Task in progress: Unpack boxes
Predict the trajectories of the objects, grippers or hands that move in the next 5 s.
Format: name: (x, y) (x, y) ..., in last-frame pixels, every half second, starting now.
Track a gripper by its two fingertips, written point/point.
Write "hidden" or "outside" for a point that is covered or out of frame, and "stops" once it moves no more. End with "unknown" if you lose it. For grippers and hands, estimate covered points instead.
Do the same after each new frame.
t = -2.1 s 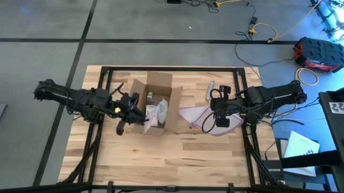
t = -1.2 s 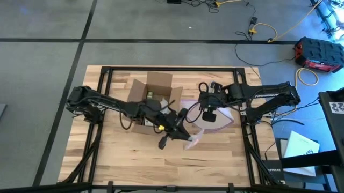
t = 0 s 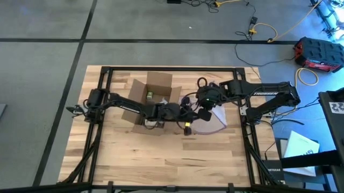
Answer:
crumpled white packing paper: (161, 110) (161, 110) (160, 110) (160, 110) (161, 111) (157, 111) (159, 115) (158, 105) (161, 101) (195, 130) (204, 131)
small green bottle: (149, 96) (148, 95) (147, 95) (147, 95) hidden hidden hidden hidden hidden (144, 99) (143, 99)
robot's left gripper: (203, 116)/(203, 116) (200, 109)/(200, 112) (202, 113)/(201, 124) (173, 104)/(174, 114) (159, 98)/(163, 104) (154, 108)/(159, 113) (160, 112)/(160, 113) (161, 103)/(161, 103) (159, 101)/(159, 101) (197, 130)/(197, 130) (204, 131)/(204, 131)

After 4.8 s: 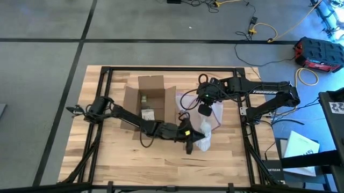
brown cardboard box: (149, 108) (148, 108) (142, 107) (142, 106) stops
white mesh bag with purple trim: (202, 112) (200, 108) (198, 106) (200, 108) (203, 111) stops
crumpled white packing paper: (204, 135) (203, 123) (202, 111) (203, 113) (203, 115) stops
small white product carton: (148, 120) (147, 119) (141, 117) (141, 117) (141, 117) (141, 117) (141, 117) (142, 118) (142, 118) (143, 117) (145, 116)
small green bottle: (144, 99) (140, 99) (132, 99) (131, 100) (131, 100) (130, 100) hidden hidden hidden hidden hidden
robot's left gripper: (205, 135)/(205, 135) (202, 118)/(202, 118) (194, 102)/(194, 102) (196, 103)/(200, 104) (199, 121)/(203, 129) (183, 113)/(188, 124) (153, 97)/(158, 106) (141, 107)/(145, 115) (139, 109)/(143, 116) (140, 111)/(143, 119) (141, 112)/(143, 120)

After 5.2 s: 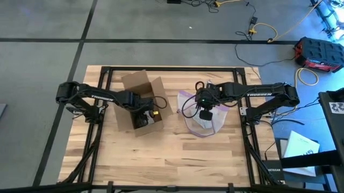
brown cardboard box: (142, 103) (142, 103) (141, 104) (139, 105) (147, 104) (154, 101) (162, 99) (162, 99) (161, 99) (155, 101) (152, 102)
small white product carton: (146, 115) (146, 115) (145, 115) (145, 115) (153, 112) (157, 111) (160, 110) (160, 110) (160, 110) (155, 112) (152, 113)
long dark grey packet: (138, 116) (138, 116) (138, 116) (138, 116) hidden hidden (153, 110) (153, 110) (153, 110) hidden hidden
robot's left gripper: (143, 111)/(145, 117) (145, 110)/(145, 111) (140, 113)/(148, 115) (135, 112)/(146, 111) (148, 110)/(158, 108) (150, 106)/(160, 106) (150, 97)/(160, 97) (155, 92)/(161, 101) (156, 96)/(157, 106) (156, 101)/(151, 110) (153, 102)/(150, 111)

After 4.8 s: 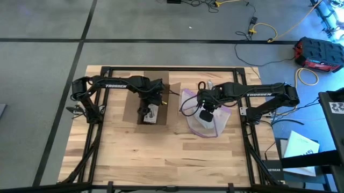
brown cardboard box: (152, 102) (153, 102) (153, 102) (152, 102) (152, 102) (152, 102) (152, 103) (153, 107) (152, 110) stops
robot's left gripper: (154, 101)/(150, 111) (153, 104)/(150, 113) (153, 106)/(152, 109) (153, 106)/(153, 106) (154, 103)/(154, 103) (154, 100)/(155, 105) (157, 109)/(157, 117) (153, 121)/(154, 128) (155, 123)/(155, 131) (153, 126)/(152, 136) (153, 129)/(153, 141)

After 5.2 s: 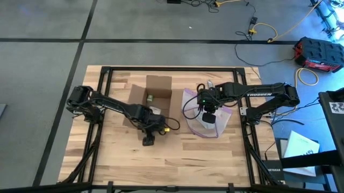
brown cardboard box: (153, 110) (153, 104) (154, 95) (157, 95) (153, 94) (156, 98) (166, 101) (167, 97) stops
small white product carton: (153, 117) (157, 115) (156, 102) hidden hidden hidden hidden (152, 105) (151, 105) stops
small green bottle: (150, 98) (153, 100) (151, 91) hidden hidden hidden hidden hidden hidden hidden hidden
robot's left gripper: (153, 131)/(153, 140) (160, 131)/(160, 131) (166, 116)/(166, 116) (170, 109)/(170, 109) (159, 106)/(159, 106) (162, 114)/(162, 114) (173, 115)/(173, 115) (174, 114)/(174, 114) (174, 115)/(174, 115) (172, 115)/(172, 115) (175, 117)/(175, 117)
robot's right gripper: (205, 109)/(205, 109) (205, 109)/(205, 109) (208, 108)/(208, 108) (209, 108)/(209, 108) stops

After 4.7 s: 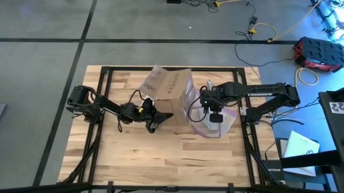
brown cardboard box: (170, 98) (169, 96) (168, 94) (168, 92) (159, 89) (143, 83) (125, 77) (120, 75) stops
robot's left gripper: (173, 115)/(173, 115) (175, 115)/(175, 115) (165, 109)/(165, 109) (172, 116)/(172, 116) (160, 108)/(160, 108) (158, 103)/(158, 103) (138, 101)/(138, 101) (125, 101)/(125, 101) (122, 102)/(122, 104) (119, 97)/(124, 105) (118, 84)/(127, 92)

